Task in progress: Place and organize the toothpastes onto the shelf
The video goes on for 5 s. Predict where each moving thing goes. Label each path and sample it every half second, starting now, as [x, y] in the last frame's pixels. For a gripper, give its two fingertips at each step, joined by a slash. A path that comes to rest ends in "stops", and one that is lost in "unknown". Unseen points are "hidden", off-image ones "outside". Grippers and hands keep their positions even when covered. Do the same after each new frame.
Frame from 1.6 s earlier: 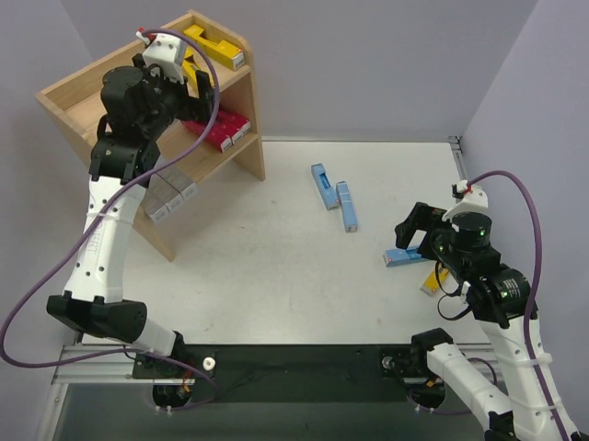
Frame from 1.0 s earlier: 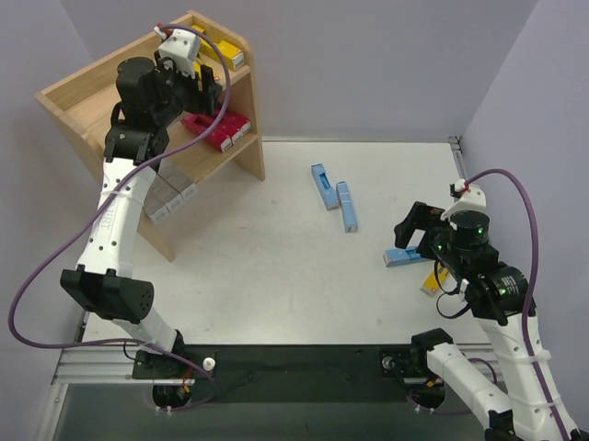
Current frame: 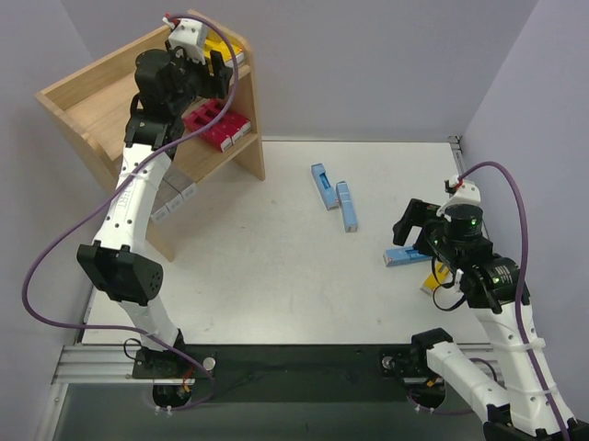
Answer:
yellow toothpaste box: [441, 270] [441, 270] [441, 270] [441, 270] [441, 270] [438, 271] [426, 273] [389, 261] [358, 232] [357, 226] [358, 226]
robot's left gripper: [206, 61]/[232, 69] [199, 60]/[234, 69] [173, 81]/[214, 91] [249, 178]/[275, 202] [276, 226]/[296, 255] [281, 224]/[301, 253] [287, 226]/[307, 255] [312, 235]/[330, 263] [330, 245]/[350, 262] [339, 251]/[359, 259] [348, 251]/[358, 254]
robot's right gripper: [396, 227]/[428, 234] [396, 227]/[428, 234] [415, 226]/[449, 243] [446, 249]/[465, 277] [450, 240]/[466, 265] [443, 255]/[454, 270] [437, 269]/[443, 277] [394, 250]/[402, 256] [360, 210]/[369, 216] [357, 210]/[366, 215] [355, 213]/[364, 218]

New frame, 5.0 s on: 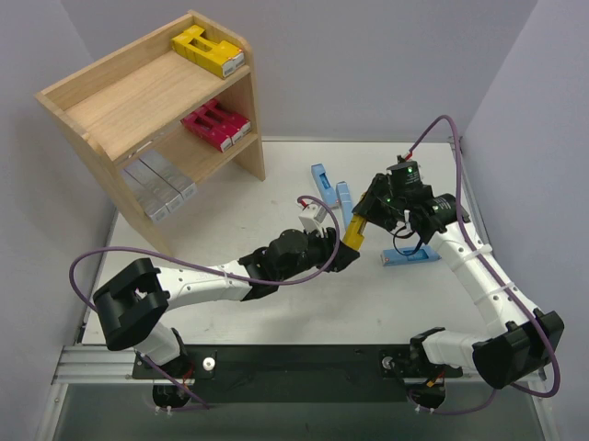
yellow toothpaste box: [358, 226] [335, 189] [279, 130] [212, 79] [194, 74] [195, 75] [197, 77] [198, 79] [198, 77] stops
robot's left gripper: [348, 250]/[359, 253] [339, 236]/[349, 238] [289, 157]/[300, 153] [228, 109]/[233, 97] [218, 100]/[221, 84] [214, 97]/[217, 69] [218, 101]/[222, 68] [215, 106]/[222, 72] [216, 108]/[226, 73] [220, 94]/[230, 59] [213, 109]/[227, 77]
robot's right gripper: [355, 212]/[365, 217] [376, 197]/[402, 212] [402, 216]/[431, 232] [404, 220]/[433, 236] [405, 222]/[435, 237] [406, 222]/[436, 237] [406, 223]/[436, 238] stops

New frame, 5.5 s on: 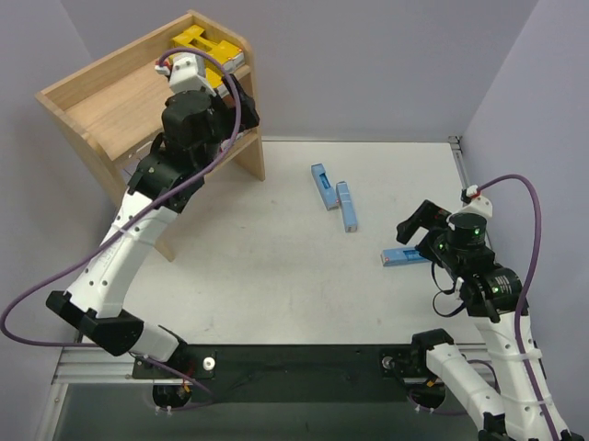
yellow toothpaste box: [198, 74] [198, 72] [196, 70] [194, 68] [192, 65] stops
robot's left gripper: [214, 112]/[251, 99] [191, 76]/[236, 83] [192, 83]/[234, 90] [188, 80]/[226, 86] [191, 65]/[224, 72] [186, 60]/[217, 66] [188, 61]/[219, 67] [190, 62]/[225, 69] [173, 64]/[212, 70] [201, 101]/[241, 119] [278, 198]/[304, 219]
robot's right gripper: [400, 226]/[429, 240] [399, 227]/[429, 241] [400, 228]/[430, 241] [400, 228]/[430, 241] [400, 229]/[430, 241] [399, 228]/[429, 241] [399, 228]/[429, 241] [399, 229]/[429, 242] [394, 234]/[425, 244] [384, 227]/[413, 235] [356, 205]/[381, 208]

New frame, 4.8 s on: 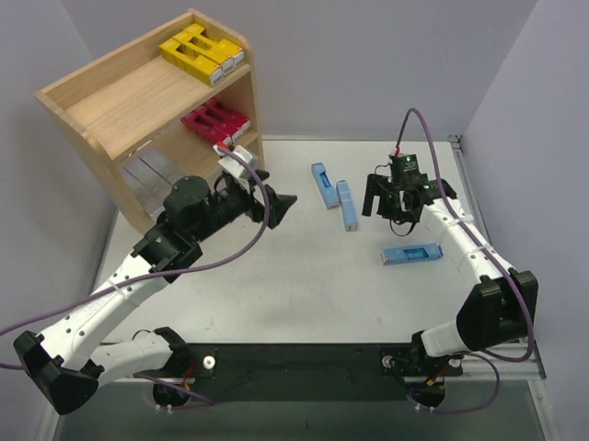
blue toothpaste box: [324, 186] [324, 186] [324, 186] [326, 193] [329, 202] [332, 212] [337, 210] [335, 219] [334, 221] [334, 218] [317, 187]
robot's left gripper: [268, 175]/[296, 197] [279, 221]/[304, 239] [277, 229]/[302, 245] [268, 240]/[294, 255] [267, 245]/[293, 258] [270, 251]/[297, 259] [292, 251]/[322, 269] [312, 239]/[342, 257] [318, 233]/[340, 243] [322, 235]/[337, 242] [311, 215]/[328, 221]
robot's right gripper: [365, 214]/[392, 218] [351, 198]/[375, 202] [333, 184]/[353, 186] [311, 182]/[329, 179] [318, 192]/[327, 191] [324, 212]/[333, 213] [330, 204]/[339, 208] [324, 218]/[334, 222] [325, 221]/[335, 225] [324, 214]/[345, 223] [370, 175]/[396, 193]

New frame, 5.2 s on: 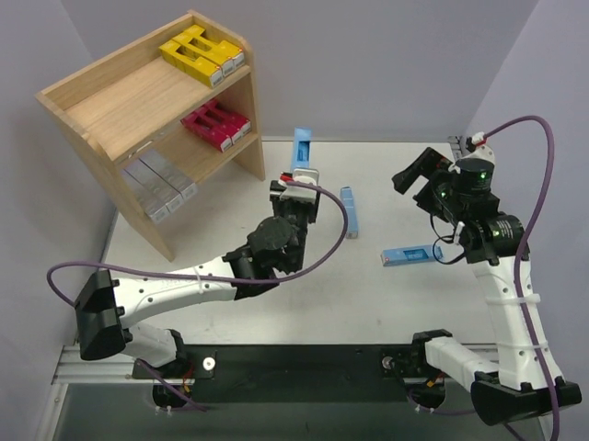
blue toothpaste box: [301, 158] [214, 105] [136, 96] [108, 110] [100, 116] [104, 118] [104, 117] [102, 117] [98, 117] [99, 116] [104, 116]
robot's left gripper: [290, 177]/[309, 179] [212, 122]/[234, 118] [117, 112]/[139, 103] [106, 125]/[126, 116] [103, 131]/[137, 117] [98, 99]/[141, 82] [135, 94]/[173, 86] [123, 99]/[158, 84] [95, 108]/[128, 88] [93, 107]/[124, 96] [104, 92]/[134, 87]
robot's right gripper: [394, 178]/[422, 196] [391, 196]/[420, 211] [388, 197]/[417, 211] [384, 199]/[413, 212] [381, 202]/[410, 215] [380, 204]/[408, 216] [379, 208]/[407, 219] [378, 208]/[405, 220] stops

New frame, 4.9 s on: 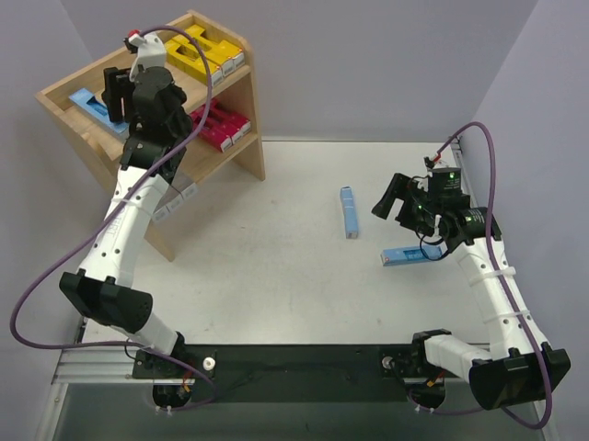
blue toothpaste box: [104, 116] [104, 116] [104, 116] [102, 117] [90, 122] stops
robot's left gripper: [102, 96]/[131, 91] [129, 93]/[150, 88] [128, 102]/[142, 94] [109, 107]/[121, 99] [96, 114]/[108, 105] [101, 111]/[129, 96] [145, 105]/[179, 92] [242, 147]/[282, 146] [310, 195]/[346, 211] [309, 236]/[334, 262] [320, 250]/[339, 279]
robot's right gripper: [374, 211]/[402, 222] [374, 211]/[402, 222] [374, 212]/[402, 222] [374, 212]/[401, 222] [373, 213]/[401, 223] [373, 213]/[401, 223] [377, 213]/[405, 222] [391, 220]/[420, 233] [417, 238]/[439, 263] [426, 243]/[439, 270] [422, 250]/[428, 262]

